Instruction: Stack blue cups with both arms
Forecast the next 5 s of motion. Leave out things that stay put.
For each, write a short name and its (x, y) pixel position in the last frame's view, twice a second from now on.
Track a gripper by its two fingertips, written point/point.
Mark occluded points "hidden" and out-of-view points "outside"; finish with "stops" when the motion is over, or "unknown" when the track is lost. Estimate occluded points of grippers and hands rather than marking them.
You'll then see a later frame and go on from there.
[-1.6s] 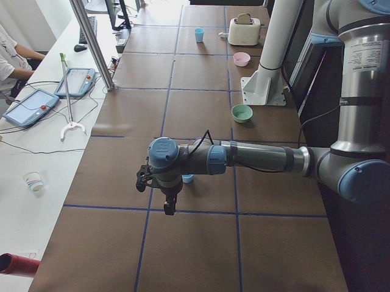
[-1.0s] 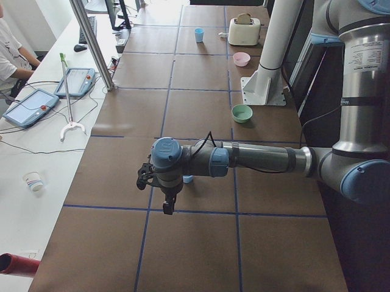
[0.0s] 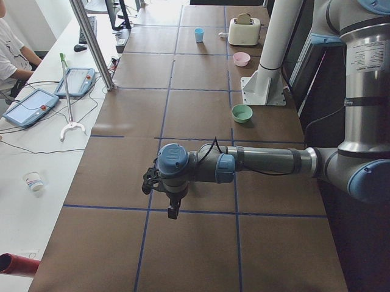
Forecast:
blue cup: hidden hidden (188, 174) (188, 174) (188, 174) (185, 168) (182, 160) (181, 135) (184, 91) (187, 82) (189, 83)
robot's left gripper: (176, 214)/(181, 192) (178, 210)/(183, 188) (183, 189)/(184, 170) (186, 185)/(187, 167) (186, 188)/(187, 170) (188, 187)/(189, 173) (188, 181)/(188, 176) (176, 135)/(176, 135) (187, 89)/(187, 89) (191, 84)/(191, 84) (195, 87)/(195, 87)
robot's right gripper: (193, 1)/outside (193, 1)/outside (193, 2)/outside (193, 3)/outside (194, 5)/(193, 1) (194, 7)/(193, 3) stops

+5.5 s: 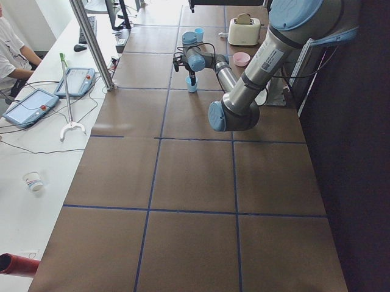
blue cup: (199, 35) (199, 35) (199, 35) (199, 35) (199, 35) (196, 35) hidden hidden hidden hidden (192, 76)
robot's left gripper: (194, 86)/(193, 79) (189, 83)/(187, 72) (188, 84)/(186, 72) (188, 83)/(186, 72) (188, 81)/(186, 70) (186, 84)/(184, 72) (186, 86)/(184, 74) (183, 87)/(180, 75) stops
robot's right gripper: (193, 12)/(192, 9) (195, 23)/(194, 18) (198, 28)/(197, 24) (200, 32)/(199, 28) (200, 34)/(199, 32) (194, 33)/(194, 33) (191, 47)/(191, 47) (193, 60)/(193, 60) (194, 65)/(194, 65) stops

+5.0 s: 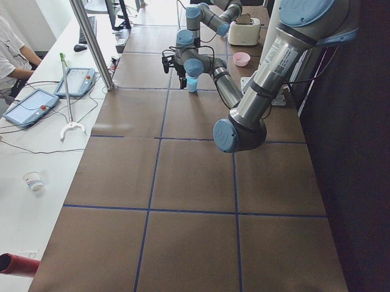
robot's left gripper: (182, 88)/(179, 76) (182, 89)/(179, 76) (182, 90)/(179, 77) (179, 103)/(178, 90) (164, 136)/(169, 122) (148, 168)/(158, 152) (146, 195)/(157, 175) (165, 209)/(173, 187) (180, 205)/(185, 183) (182, 207)/(187, 185) (182, 210)/(187, 188)
robot's right gripper: (195, 68)/(195, 67) (193, 70)/(193, 69) (190, 70)/(193, 65) (189, 53)/(192, 48) (188, 32)/(188, 27) (191, 15)/(190, 10) (192, 6)/(191, 2) stops

